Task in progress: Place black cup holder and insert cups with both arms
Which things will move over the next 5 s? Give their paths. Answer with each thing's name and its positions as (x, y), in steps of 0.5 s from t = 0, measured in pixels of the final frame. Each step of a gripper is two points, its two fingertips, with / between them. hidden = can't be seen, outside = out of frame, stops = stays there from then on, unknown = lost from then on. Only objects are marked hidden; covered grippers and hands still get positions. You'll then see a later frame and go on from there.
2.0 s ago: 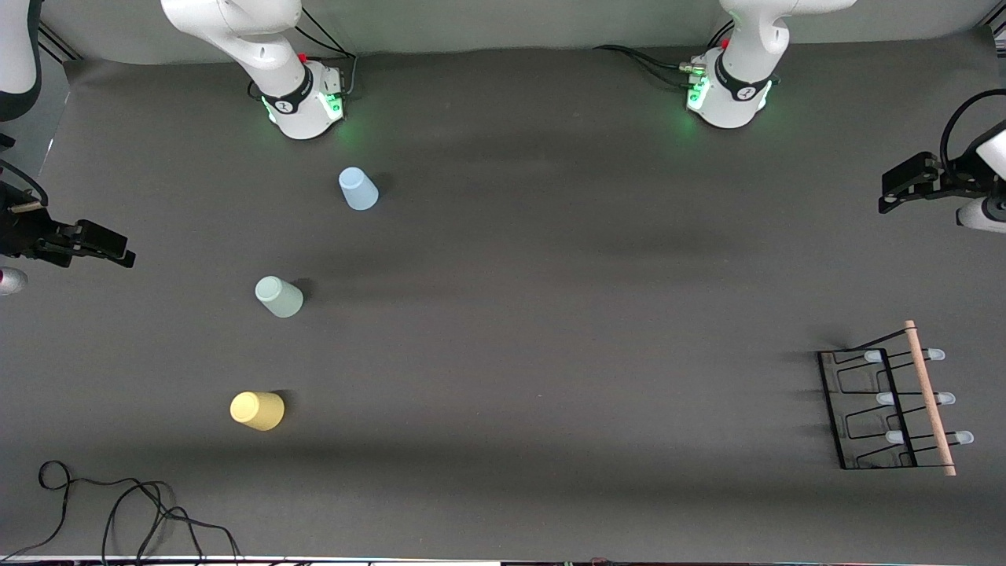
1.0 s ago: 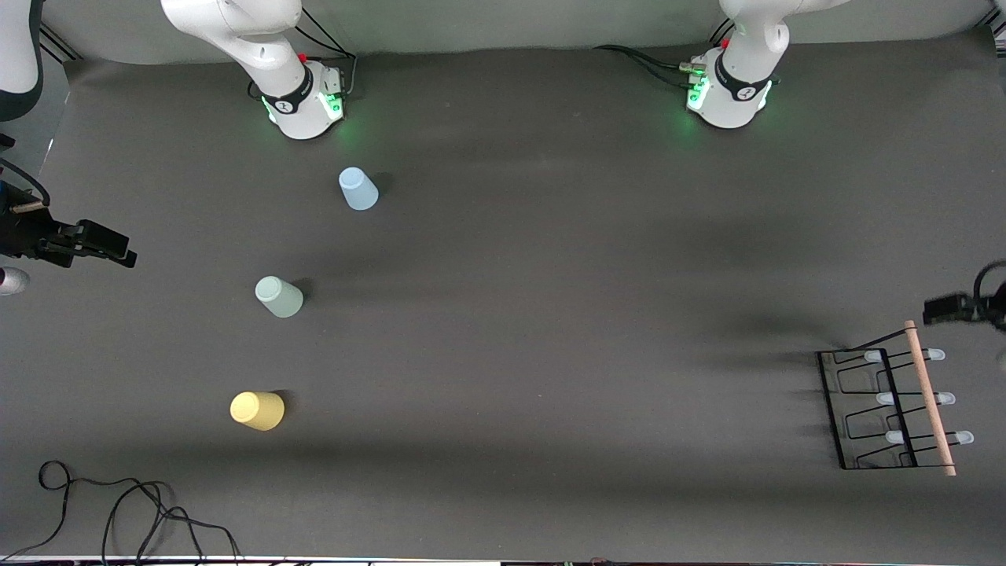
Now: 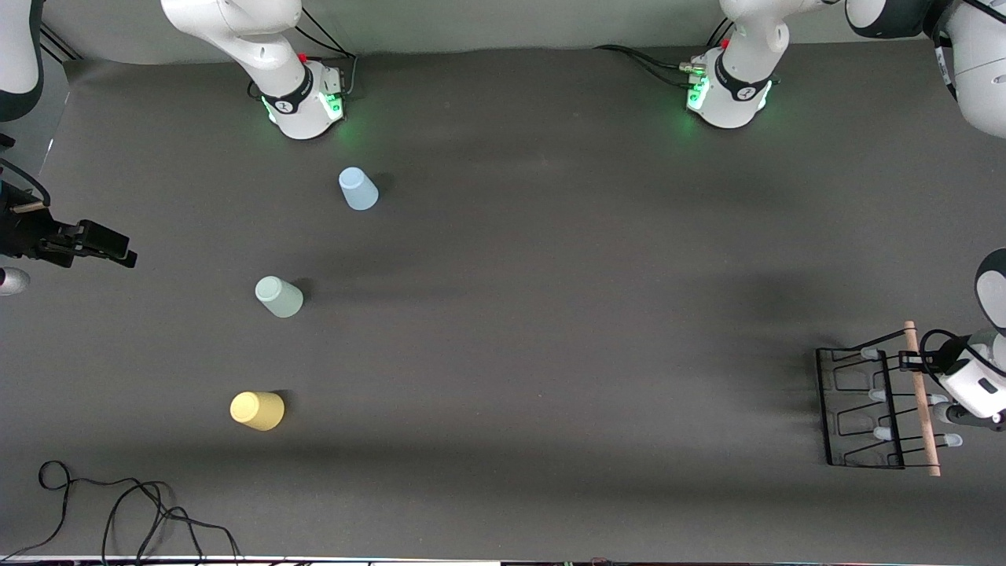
black wire cup holder with wooden handle: (886, 402) (854, 408) (721, 381) (561, 322) (470, 287) (468, 283) stops
pale green cup: (278, 296) (278, 296) (278, 296) (278, 296) (278, 296) (278, 296) (278, 296) (271, 287) (221, 248) (261, 211) (371, 195)
robot's left gripper: (904, 365)/(914, 366) (867, 366)/(877, 367) (718, 331)/(728, 330) (548, 266)/(557, 265) (457, 233)/(465, 232) (452, 233)/(459, 233) (423, 238)/(460, 236) (505, 294)/(558, 285) (689, 332)/(751, 326) (791, 315)/(858, 314) (847, 276)/(917, 274)
robot's right gripper: (74, 262)/(133, 262) (77, 261)/(135, 262) (129, 237)/(185, 235) (145, 229)/(197, 226) (208, 264)/(252, 262) (246, 295)/(287, 293) (257, 299)/(294, 297) (254, 289)/(282, 287) (181, 249)/(217, 247) (237, 203)/(271, 216) (356, 181)/(383, 203)

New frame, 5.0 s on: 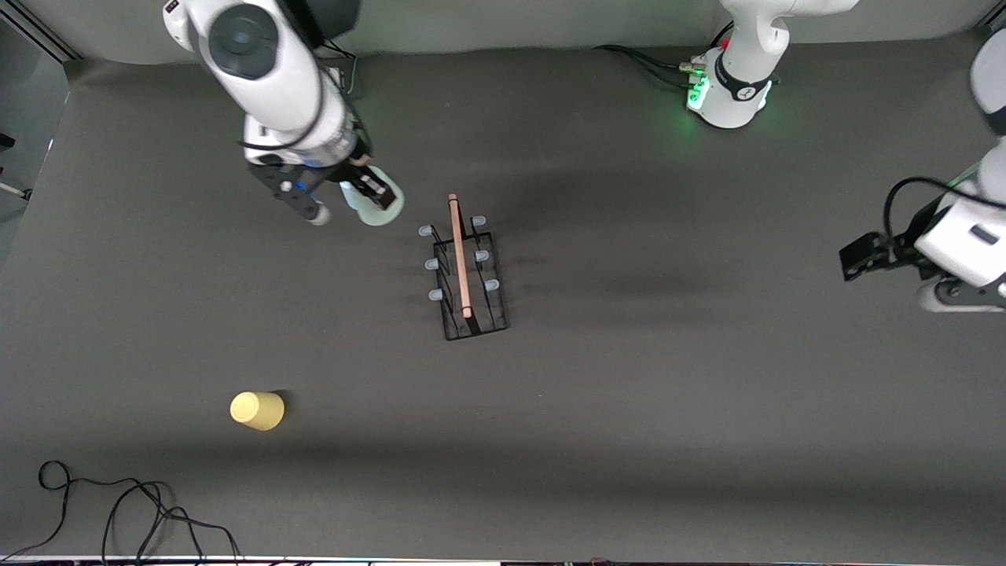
pale green cup: (373, 195) (412, 218) (424, 230) (430, 238) stops
yellow cup: (258, 410) (258, 410) (258, 410) (258, 410) (258, 410) (258, 410) (258, 410) (258, 410) (258, 410) (257, 397) (256, 346)
robot's left gripper: (848, 275)/(918, 274) (875, 238)/(946, 239) (874, 237)/(944, 239) (868, 241)/(936, 244) (875, 241)/(945, 244) stops
robot's right gripper: (357, 182)/(384, 203) (396, 208)/(421, 229) (415, 219)/(438, 239) (416, 221)/(442, 247) (400, 204)/(433, 236) (269, 250)/(316, 270) (163, 342)/(216, 345) (191, 403)/(241, 402) (219, 416)/(263, 415) (236, 416)/(267, 416) (195, 388)/(231, 386)

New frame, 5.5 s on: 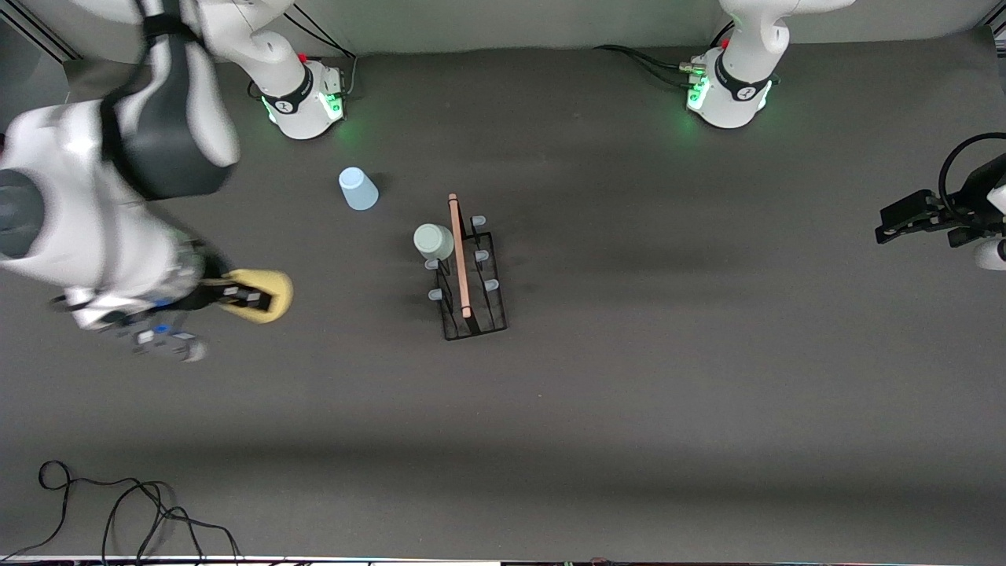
yellow cup: (255, 294) (392, 273) (425, 291) (433, 307) stops
robot's right gripper: (227, 297)/(265, 306) (381, 260)/(412, 280) (408, 285)/(435, 304) (415, 301)/(439, 320) (414, 295)/(449, 322) (371, 241)/(418, 268) (222, 227)/(279, 242) (92, 232)/(152, 233) (61, 234)/(122, 234) stops

